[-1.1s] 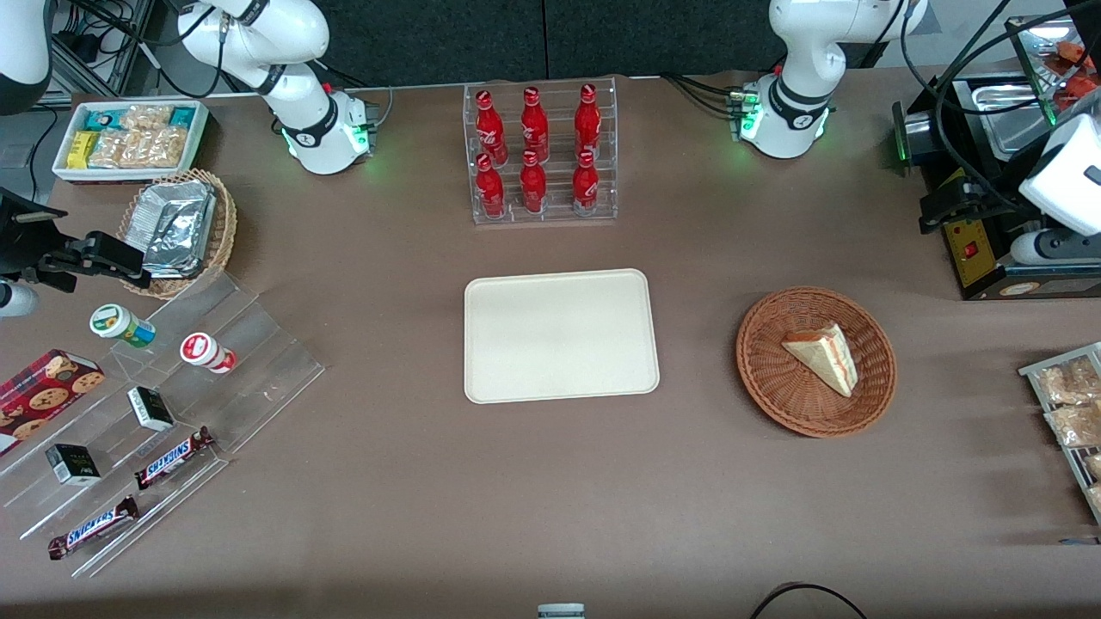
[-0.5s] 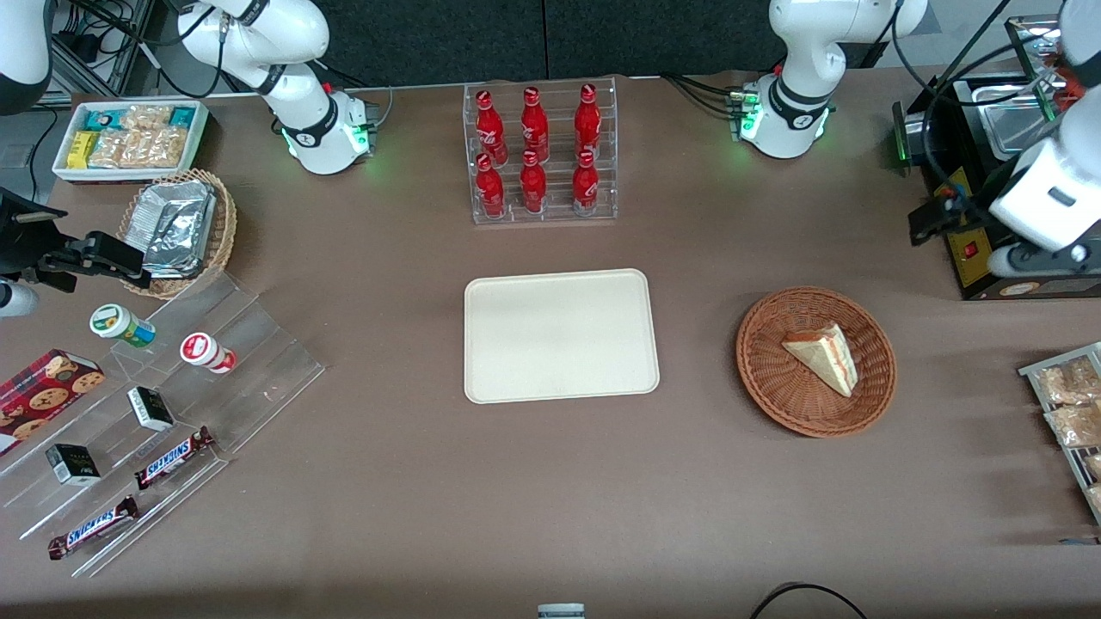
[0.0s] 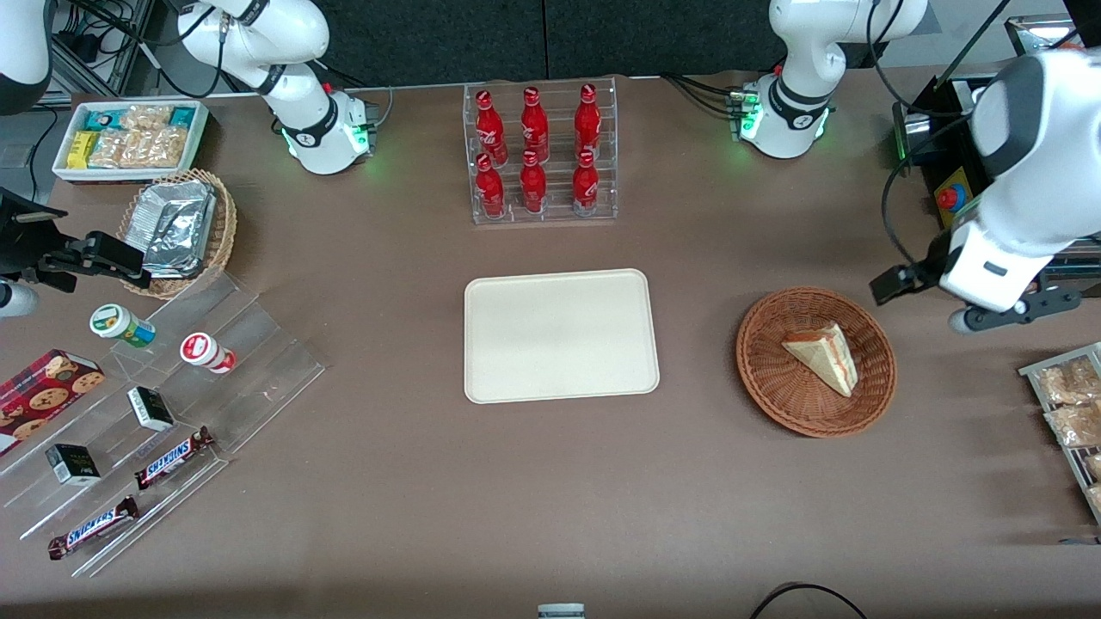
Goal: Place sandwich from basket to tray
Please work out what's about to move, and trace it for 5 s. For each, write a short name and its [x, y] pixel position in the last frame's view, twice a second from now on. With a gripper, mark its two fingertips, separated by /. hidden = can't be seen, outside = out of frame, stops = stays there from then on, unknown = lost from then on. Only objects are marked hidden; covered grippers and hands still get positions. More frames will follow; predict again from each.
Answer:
triangular sandwich: [826, 356] [826, 356] [826, 356] [826, 356] [827, 355] [830, 353] [834, 351] [758, 346] [651, 346] [569, 347] [554, 342]
gripper: [879, 301]/[938, 285] [847, 334]/[889, 307] [823, 343]/[859, 316] [810, 348]/[845, 322] [812, 347]/[842, 325] [821, 343]/[830, 336] [837, 332]/[843, 328] [762, 314]/[769, 311] [635, 318]/[642, 317] [566, 322]/[573, 322] [553, 318]/[560, 318]

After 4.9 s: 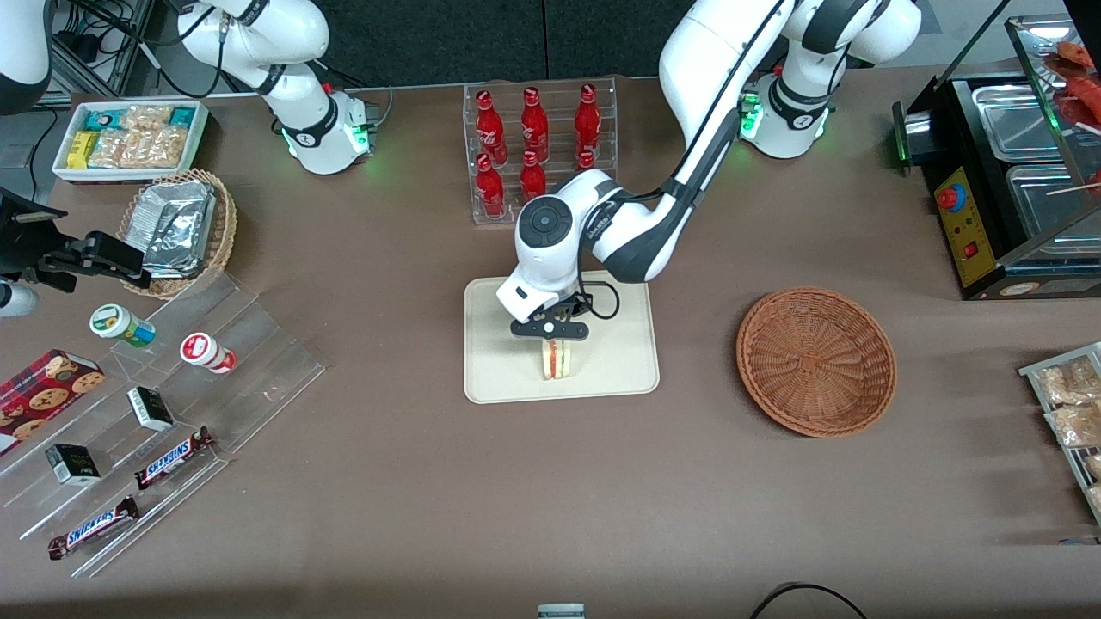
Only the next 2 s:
gripper: [554, 318]/[560, 319] [548, 316]/[569, 316] [567, 308]/[618, 303] [697, 317]/[757, 304] [841, 278]/[909, 271]

